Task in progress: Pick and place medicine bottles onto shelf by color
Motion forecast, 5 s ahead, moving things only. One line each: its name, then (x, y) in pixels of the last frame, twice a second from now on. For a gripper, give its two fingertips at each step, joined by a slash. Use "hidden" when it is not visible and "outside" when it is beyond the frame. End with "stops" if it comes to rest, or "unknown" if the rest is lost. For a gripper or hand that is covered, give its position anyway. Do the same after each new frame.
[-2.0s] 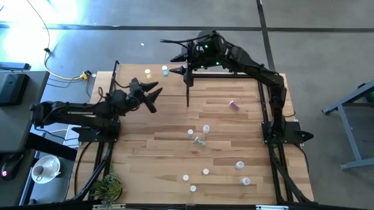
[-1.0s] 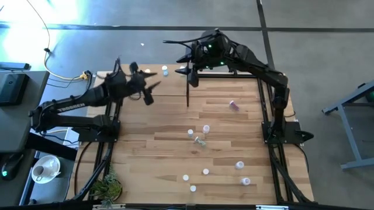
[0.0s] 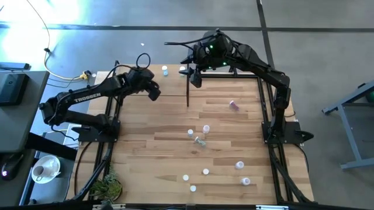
robot's left gripper: (152, 80)/(154, 82) (150, 80)/(150, 81) (150, 81)/(150, 81) (148, 78)/(148, 78) (150, 79)/(150, 79) (150, 77)/(150, 77) (149, 77)/(149, 77) (151, 77)/(151, 77) (153, 87)/(153, 87) (162, 99)/(162, 99) (166, 107)/(166, 107)
robot's right gripper: (180, 73)/(181, 64) (180, 73)/(181, 64) (180, 72)/(181, 64) (180, 72)/(181, 64) (180, 72)/(181, 64) (180, 72)/(181, 64) (180, 72)/(181, 64) (180, 73)/(181, 64) (190, 74)/(192, 66) (205, 92)/(207, 84) (218, 109)/(220, 102)

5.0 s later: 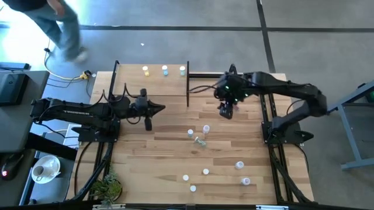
robot's left gripper: (166, 107)/(166, 107) (168, 113)/(168, 113) (171, 113)/(171, 114) (177, 111)/(178, 118) (195, 112)/(195, 120) (206, 119)/(206, 128) stops
robot's right gripper: (218, 109)/(220, 102) (220, 118)/(222, 111) (216, 122)/(219, 115) (214, 116)/(217, 109) (214, 107)/(218, 100) stops

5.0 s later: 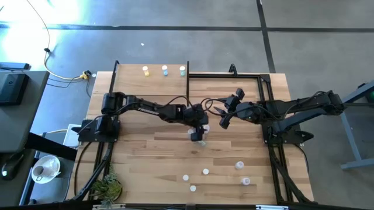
white medicine bottle: (206, 130) (206, 130) (206, 130) (206, 130) (206, 129) (199, 121) (176, 98) (145, 71) hidden hidden hidden
robot's left gripper: (207, 121)/(207, 130) (206, 123)/(206, 131) (208, 123)/(208, 131) (208, 125)/(208, 131) (208, 125)/(208, 130) (204, 120)/(204, 125) (178, 91)/(180, 97) (140, 66)/(145, 69) (129, 62)/(134, 63) (127, 61)/(132, 62) (127, 66)/(132, 65)
robot's right gripper: (214, 107)/(218, 100) (214, 107)/(218, 100) (214, 107)/(218, 100) (214, 107)/(218, 100) (214, 107)/(218, 100) (222, 101)/(226, 94) (225, 106)/(229, 99) (226, 107)/(230, 100) stops

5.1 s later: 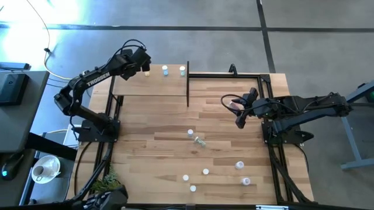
robot's left gripper: (128, 66)/(132, 66) (128, 68)/(134, 67) (128, 68)/(135, 68) (128, 65)/(136, 64) (128, 60)/(137, 59) (132, 59)/(136, 59) (137, 63)/(137, 63) (137, 66)/(137, 66) (134, 67)/(134, 67) (132, 67)/(132, 67) (132, 65)/(132, 65)

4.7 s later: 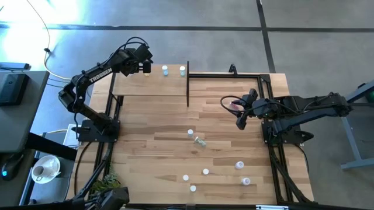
robot's left gripper: (131, 67)/(131, 67) (132, 61)/(132, 61) (138, 55)/(138, 55) (159, 75)/(159, 75) (167, 97)/(167, 97) (166, 116)/(166, 116) (165, 123)/(165, 123) (168, 122)/(167, 127) stops
robot's right gripper: (228, 110)/(231, 103) (228, 110)/(231, 103) (228, 110)/(231, 103) (228, 113)/(230, 106) (228, 114)/(232, 107) (227, 117)/(231, 112) (219, 127)/(221, 121) (209, 134)/(210, 127) (198, 135)/(199, 127) (192, 137)/(192, 129) (190, 135)/(190, 127)

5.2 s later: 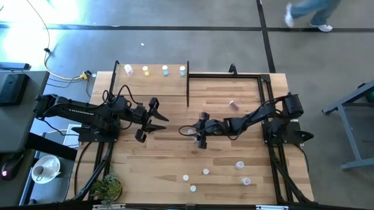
blue medicine bottle: (191, 134) (191, 134) (191, 134) (191, 134) (183, 118) (175, 103) (170, 90) (168, 80) (166, 80) stops
robot's left gripper: (169, 121)/(166, 127) (169, 121)/(166, 127) (169, 121)/(166, 127) (168, 110)/(167, 117) (159, 96)/(161, 102) (148, 85)/(152, 89) stops
robot's right gripper: (189, 135)/(190, 128) (189, 135)/(190, 128) (189, 136)/(190, 129) (189, 135)/(189, 131) (181, 129)/(182, 125) (170, 111)/(170, 107) (168, 79)/(169, 75) (164, 75)/(165, 71) (164, 83)/(165, 79) stops

